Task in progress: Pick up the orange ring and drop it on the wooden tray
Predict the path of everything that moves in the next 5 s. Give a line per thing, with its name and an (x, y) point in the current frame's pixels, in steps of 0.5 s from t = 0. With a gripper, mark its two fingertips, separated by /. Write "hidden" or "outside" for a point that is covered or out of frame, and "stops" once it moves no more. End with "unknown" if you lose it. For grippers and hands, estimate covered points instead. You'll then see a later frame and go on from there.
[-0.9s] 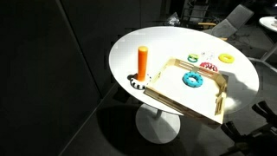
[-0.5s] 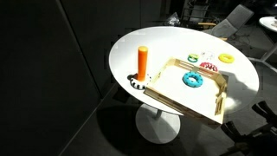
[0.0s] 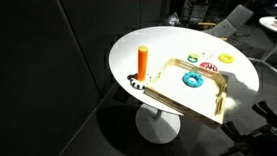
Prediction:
gripper: outside outside outside outside/(270, 31) outside/(261, 41) outside/(261, 41) (270, 42)/(252, 45) (256, 48)/(241, 51) (245, 51)/(231, 54) (235, 54)/(222, 57) (227, 57)/(214, 59)

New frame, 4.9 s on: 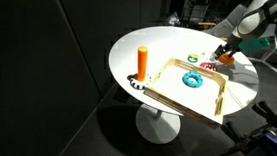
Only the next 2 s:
orange ring: (226, 58) (226, 58) (221, 52) (214, 49) (210, 53)
gripper: (228, 57)/(216, 59) (223, 59)/(216, 60) (218, 53)/(216, 53) (210, 48)/(208, 49) (207, 53)/(205, 53)

